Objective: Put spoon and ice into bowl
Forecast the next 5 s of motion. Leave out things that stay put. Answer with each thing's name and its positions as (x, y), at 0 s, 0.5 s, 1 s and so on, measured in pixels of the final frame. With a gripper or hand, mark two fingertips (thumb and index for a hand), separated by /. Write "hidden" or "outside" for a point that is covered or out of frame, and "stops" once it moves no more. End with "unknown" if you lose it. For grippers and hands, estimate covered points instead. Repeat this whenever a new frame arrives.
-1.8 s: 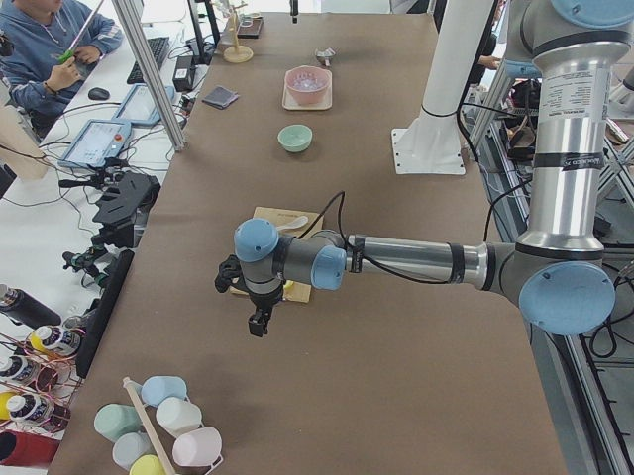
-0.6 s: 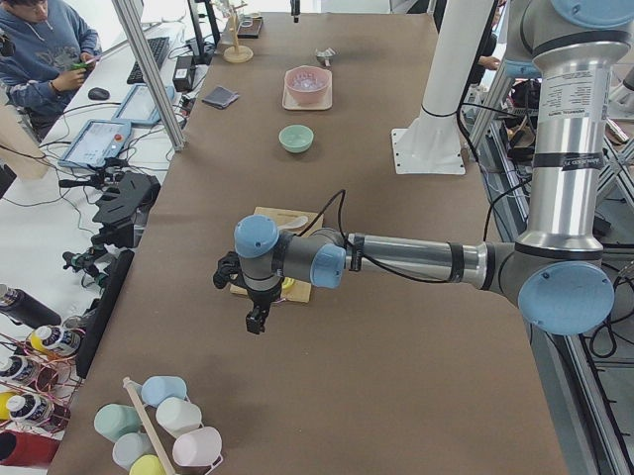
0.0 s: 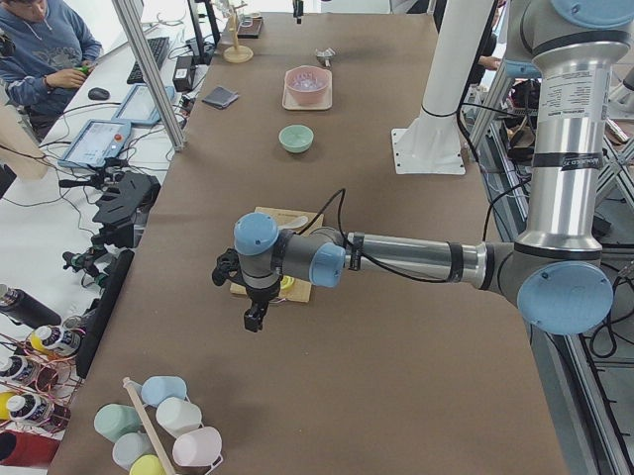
left gripper: (249, 330)/(257, 332) (248, 327)/(256, 329) (247, 324)/(255, 326) (247, 322)/(255, 324) (253, 289)/(260, 290) (261, 252)/(265, 252) (267, 235)/(271, 235) (273, 230)/(276, 230) (273, 231)/(277, 231) (273, 232)/(277, 232) (279, 235)/(281, 231)
right gripper: (297, 24)/(300, 24) (298, 24)/(301, 24) (298, 25)/(301, 25) (297, 26)/(300, 26) (295, 38)/(298, 38) (293, 51)/(295, 51) (296, 68)/(299, 68) (302, 82)/(305, 82) (303, 84)/(306, 84) (305, 85)/(308, 85) (298, 81)/(301, 81)
hand on the left: (81, 72)/(86, 77) (84, 65)/(89, 72) (86, 61)/(91, 68) (84, 61)/(89, 67) (82, 59)/(88, 68) (80, 57)/(86, 68) (83, 59)/(89, 67) (86, 62)/(92, 66) (83, 58)/(89, 63) (79, 54)/(85, 60) (75, 52)/(81, 58)

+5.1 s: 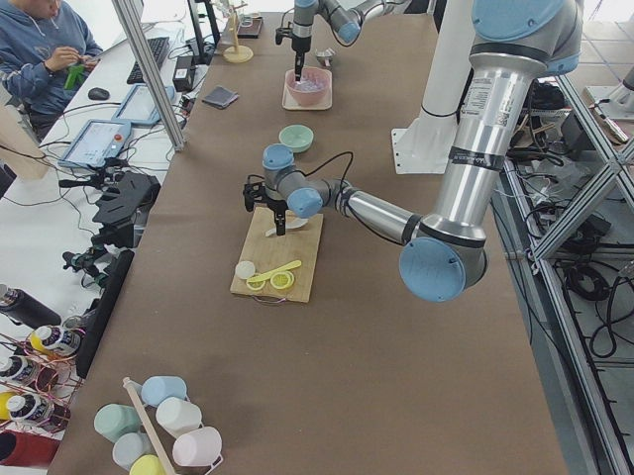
white spoon: (289, 226) (289, 226) (289, 217) (288, 190) (287, 162) (289, 141) (293, 129) (292, 134) (291, 139) stops
clear ice cube: (297, 79) (295, 94) (293, 105) hidden hidden hidden hidden hidden hidden hidden hidden
left gripper: (280, 236)/(281, 231) (283, 233)/(284, 228) (284, 222)/(285, 218) (283, 194)/(284, 190) (283, 165)/(284, 162) (285, 144)/(286, 141) (290, 134)/(291, 131) (273, 166)/(276, 164) (256, 198)/(261, 197) (249, 235)/(254, 236) (244, 274)/(250, 276)
right gripper: (296, 80)/(299, 80) (293, 95)/(297, 95) (292, 105)/(296, 105) (293, 103)/(297, 103) (294, 101)/(298, 101) (295, 87)/(299, 87) (295, 62)/(299, 62) (292, 54)/(295, 54) (289, 45)/(292, 45) (288, 33)/(291, 33) (287, 20)/(290, 20)

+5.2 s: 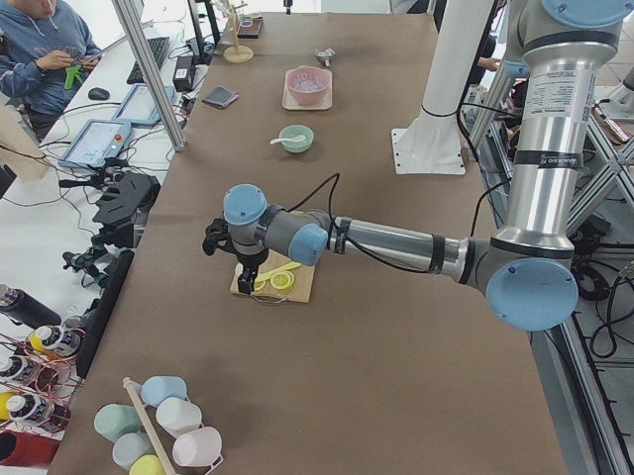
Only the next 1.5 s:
hand on the left: (67, 55)/(74, 61) (72, 57)/(79, 63) (78, 59)/(84, 64) (80, 59)/(86, 64)

